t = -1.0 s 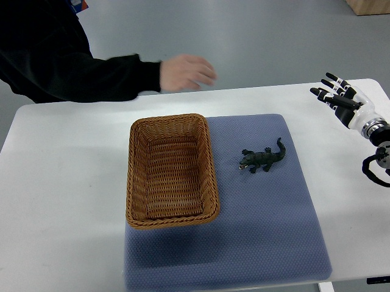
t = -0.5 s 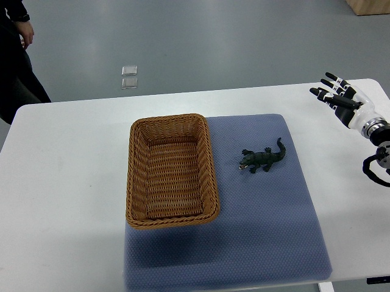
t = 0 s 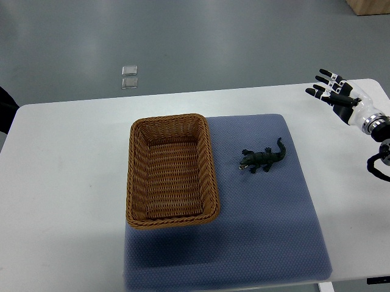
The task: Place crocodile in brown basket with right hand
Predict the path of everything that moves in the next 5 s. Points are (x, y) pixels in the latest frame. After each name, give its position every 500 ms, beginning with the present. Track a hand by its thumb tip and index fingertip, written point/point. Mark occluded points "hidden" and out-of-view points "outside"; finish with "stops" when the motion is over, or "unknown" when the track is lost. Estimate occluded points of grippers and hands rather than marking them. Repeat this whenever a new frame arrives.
dark green toy crocodile: (263, 158) (263, 158) (263, 158) (263, 158) (263, 158) (263, 158) (263, 158) (263, 158) (263, 158) (263, 154) (261, 139)
white and black robot hand (right): (321, 99)/(306, 90) (290, 92)/(296, 85) (266, 117)/(258, 87) (265, 147)/(233, 113) (266, 164)/(228, 134) (268, 171)/(230, 146) (274, 170)/(237, 147) (275, 169)/(242, 150) (272, 169)/(242, 153) (270, 165)/(242, 150) (268, 150)/(240, 134)

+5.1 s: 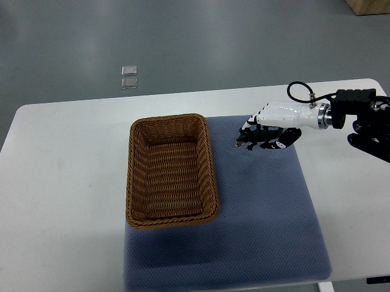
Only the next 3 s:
dark green toy crocodile: (260, 136) (221, 107) (167, 142) (176, 173) stops
white and black robot hand (right): (268, 147)/(240, 131) (231, 119)/(209, 94) (180, 152)/(144, 138) (193, 165)/(144, 144) (211, 100)/(190, 52) (259, 88)/(246, 67) (288, 81)/(280, 77)

